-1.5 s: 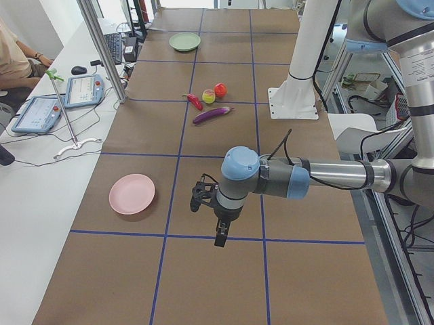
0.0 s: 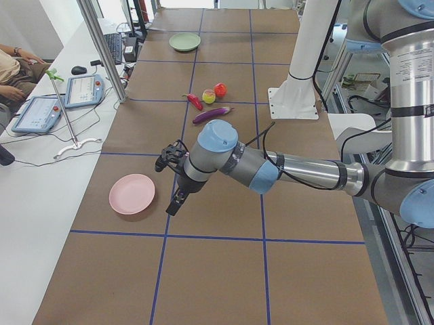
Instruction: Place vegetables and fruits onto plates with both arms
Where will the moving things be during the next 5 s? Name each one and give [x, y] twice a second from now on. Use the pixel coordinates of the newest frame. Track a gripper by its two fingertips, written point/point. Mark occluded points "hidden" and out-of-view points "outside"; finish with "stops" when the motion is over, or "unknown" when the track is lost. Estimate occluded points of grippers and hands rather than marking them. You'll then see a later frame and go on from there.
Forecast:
red round fruit: [220, 90] [220, 90] [220, 90] [220, 90] [220, 90] [220, 90] [212, 82] [199, 68] [188, 56] [188, 50] [187, 44]
robot's right gripper: [217, 5]/outside [212, 12]/[205, 8] [206, 36]/[200, 34] [206, 65]/[201, 59] [212, 84]/[208, 76] [218, 91]/[214, 83] [219, 95]/[215, 86] [210, 86]/[207, 79] [185, 54]/[181, 48] [176, 40]/[172, 36] [186, 38]/[182, 35]

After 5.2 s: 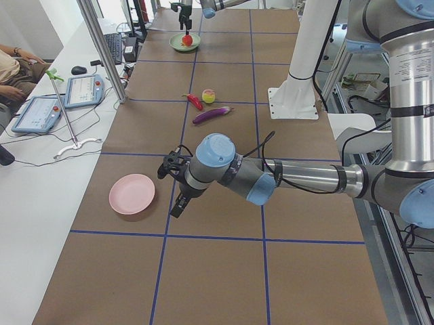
robot's right gripper: [187, 37]/[182, 33] [182, 39]/[177, 36] [185, 67]/[182, 62] [199, 89]/[197, 80] [211, 97]/[208, 87] [211, 98]/[209, 88] [209, 100]/[206, 91] [206, 98]/[202, 89] stops

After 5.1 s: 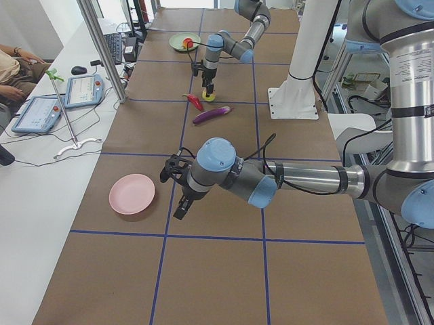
yellow-pink peach: [209, 95] [209, 95] [209, 95] [205, 92] [194, 81] [182, 55] [174, 30] [182, 34] [188, 38] stops
robot's left gripper: [178, 214]/[190, 192] [178, 214]/[190, 192] [178, 214]/[190, 192] [178, 214]/[190, 192] [178, 214]/[190, 192] [178, 214]/[190, 192] [178, 214]/[190, 192] [178, 214]/[190, 192] [178, 213]/[190, 192] [180, 208]/[192, 187] [185, 204]/[197, 182]
robot's right gripper: [206, 98]/[203, 88] [207, 98]/[204, 89] [210, 100]/[206, 91] [211, 101]/[207, 92] [202, 93]/[199, 85] [177, 53]/[173, 47] [181, 27]/[176, 22] [189, 33]/[185, 28] [189, 40]/[186, 34] [188, 19]/[187, 14] [196, 3]/outside

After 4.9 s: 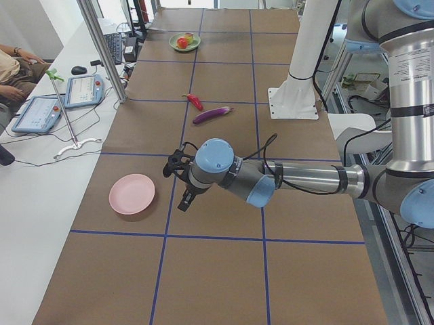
purple eggplant: [212, 114] hidden hidden hidden hidden [212, 114] [212, 114] [211, 114] [206, 113] [198, 117] [172, 141]
robot's left gripper: [184, 204]/[196, 183] [185, 192]/[197, 171] [187, 164]/[199, 145] [183, 125]/[194, 108] [194, 110]/[200, 95] [198, 116]/[201, 102] [204, 119]/[204, 107] [208, 123]/[208, 112] [209, 118]/[209, 113] [194, 116]/[195, 112] [155, 135]/[160, 132]
robot's right gripper: [193, 4]/outside [210, 5]/outside [213, 5]/outside stops

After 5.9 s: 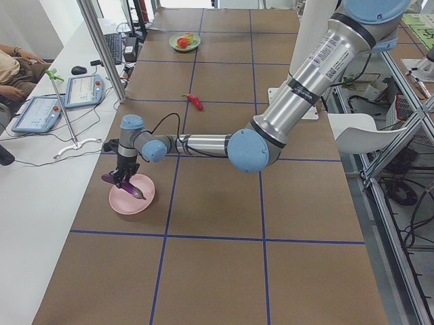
red chili pepper: [195, 102] [195, 102] [195, 102] [195, 102] [195, 101] [195, 101] [195, 101] [180, 99] [147, 126] [126, 153] [117, 178]
robot's left gripper: [120, 187]/[126, 184] [115, 173]/[131, 165] [141, 134]/[153, 125] [169, 101]/[179, 92] [188, 99]/[197, 91] [191, 103]/[200, 95] [192, 99]/[195, 96] [177, 97]/[181, 95] [143, 119]/[148, 116] [113, 160]/[119, 158] [101, 188]/[107, 185]

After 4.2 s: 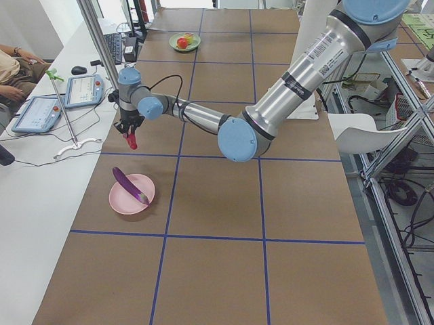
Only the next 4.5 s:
red chili pepper: [130, 139] [122, 164] [113, 189] [117, 193] [120, 196] stops
robot's left gripper: [128, 136]/[133, 134] [103, 178]/[109, 176] [106, 186]/[114, 183] [116, 186]/[133, 177] [118, 172]/[135, 161] [120, 177]/[136, 161] [152, 216]/[166, 195] [189, 242]/[200, 220] [192, 246]/[202, 223] [189, 243]/[200, 220]

